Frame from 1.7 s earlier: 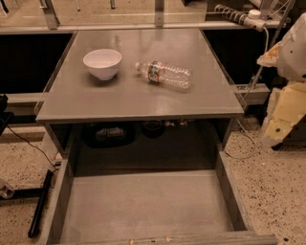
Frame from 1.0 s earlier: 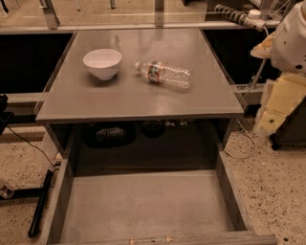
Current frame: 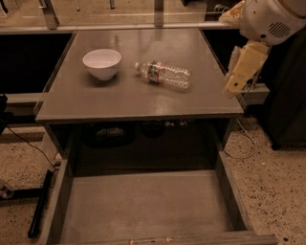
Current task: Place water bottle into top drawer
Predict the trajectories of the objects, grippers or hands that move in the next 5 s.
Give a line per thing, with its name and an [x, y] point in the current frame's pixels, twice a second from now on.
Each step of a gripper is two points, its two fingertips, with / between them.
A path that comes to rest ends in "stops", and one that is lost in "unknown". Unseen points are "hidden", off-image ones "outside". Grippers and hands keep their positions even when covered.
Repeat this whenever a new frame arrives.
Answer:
robot gripper: [227, 95]/[219, 20] [223, 95]/[217, 21] [216, 94]/[213, 26] [208, 93]/[210, 33] [199, 92]/[206, 39] [187, 91]/[194, 43] [175, 89]/[181, 47] [170, 92]/[177, 52] [169, 96]/[177, 56] [167, 91]/[173, 62] [166, 87]/[171, 66]

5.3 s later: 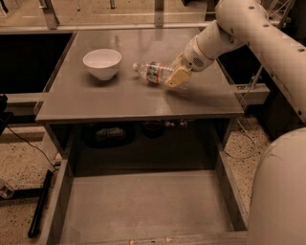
clear plastic water bottle: [162, 76] [162, 75] [162, 73] [166, 72] [180, 74] [197, 83] [211, 101] [207, 108] [196, 127] [187, 139] [178, 152]
robot gripper: [166, 85]/[171, 66] [167, 84]/[171, 65] [168, 83]/[171, 64] [172, 82]/[174, 63] [186, 87]/[189, 65] [202, 98]/[205, 73] [215, 117]/[219, 89] [211, 123]/[216, 96] [199, 143]/[204, 117] [191, 155]/[195, 130] [183, 167]/[186, 143]

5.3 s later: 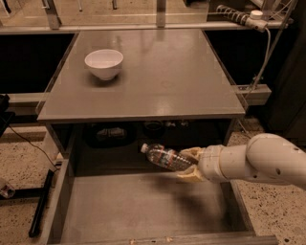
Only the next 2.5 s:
clear plastic water bottle: [172, 160] [171, 161] [167, 165] [165, 167] [164, 169] [164, 173]
robot gripper: [178, 175]/[180, 152] [176, 176]/[180, 153] [171, 178]/[175, 158] [169, 180]/[173, 160] [168, 182]/[172, 161] [168, 184]/[172, 162]

